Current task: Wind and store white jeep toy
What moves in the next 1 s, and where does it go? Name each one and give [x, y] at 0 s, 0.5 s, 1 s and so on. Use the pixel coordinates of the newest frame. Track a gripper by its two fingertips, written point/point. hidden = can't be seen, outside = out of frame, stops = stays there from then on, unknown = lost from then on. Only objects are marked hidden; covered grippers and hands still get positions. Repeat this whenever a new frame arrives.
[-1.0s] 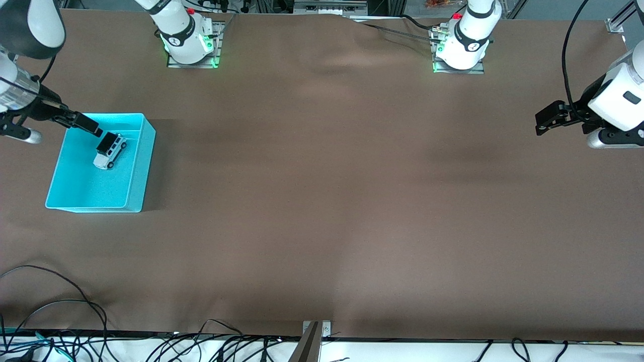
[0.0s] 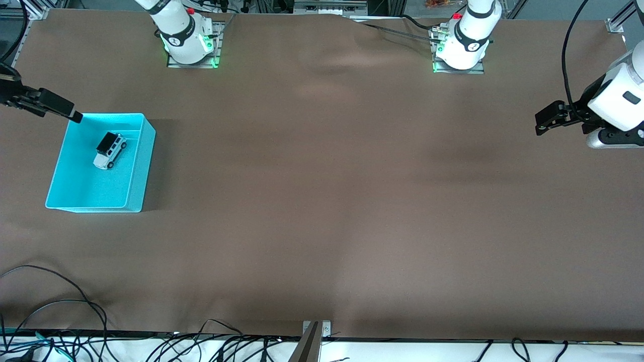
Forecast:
robot's right gripper: [46, 114]/[79, 119] [54, 121]/[92, 127] [48, 120]/[86, 127]

